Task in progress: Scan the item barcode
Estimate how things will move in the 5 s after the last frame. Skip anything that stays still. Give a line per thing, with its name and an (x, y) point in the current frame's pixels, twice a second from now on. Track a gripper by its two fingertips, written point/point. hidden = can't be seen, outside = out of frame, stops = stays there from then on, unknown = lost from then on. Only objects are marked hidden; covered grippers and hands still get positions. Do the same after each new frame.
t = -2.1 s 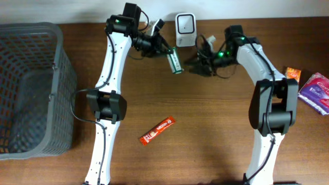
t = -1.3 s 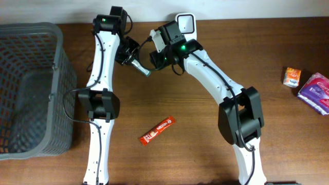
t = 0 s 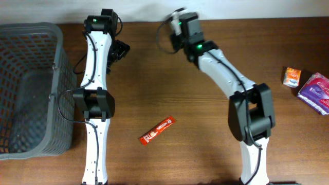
red coffee stick sachet: (157, 130) (157, 130) (157, 130) (157, 130) (157, 130) (157, 130) (151, 131) (172, 111) (186, 99) (186, 97) (185, 47)
robot's left gripper: (110, 73)/(124, 57) (109, 73)/(124, 57) (110, 73)/(124, 58) (110, 73)/(124, 57) (145, 65)/(168, 58) (128, 121)/(143, 119) (149, 137)/(152, 138) (181, 104)/(193, 105) (109, 74)/(133, 67) (106, 78)/(131, 70) (106, 79)/(131, 71)
robot's right gripper: (179, 31)/(180, 30) (186, 27)/(187, 27) (303, 56)/(304, 56) (309, 63)/outside (273, 70)/(300, 86) (258, 69)/(281, 83) (258, 69)/(281, 83) (238, 74)/(259, 87) (178, 97)/(193, 97) (184, 103)/(189, 103) (185, 29)/(185, 29)

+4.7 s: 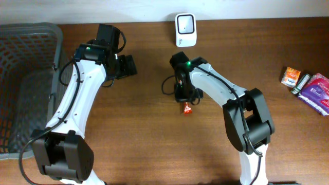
red coffee stick sachet: (186, 97) (185, 13) (218, 23) (261, 44) (296, 81) stops
robot's left gripper: (106, 79)/(131, 71) (106, 79)/(131, 71) (106, 78)/(131, 71) (106, 78)/(131, 71) (106, 78)/(131, 71) (106, 78)/(131, 70) (106, 78)/(131, 70) (106, 78)/(131, 70) (80, 112)/(111, 110) (80, 116)/(109, 114) (92, 114)/(120, 119)
robot's right gripper: (186, 100)/(186, 100) (183, 18)/(183, 18) (192, 26)/(192, 26) (310, 75)/(310, 77) (298, 82)/(319, 109) (242, 105)/(267, 115) (233, 109)/(259, 107) (231, 112)/(255, 112) stops

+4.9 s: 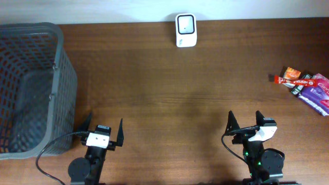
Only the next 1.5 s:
robot's left gripper: (92, 114)/(120, 119) (100, 113)/(127, 122) (75, 119)/(103, 115) (75, 119)/(103, 115)

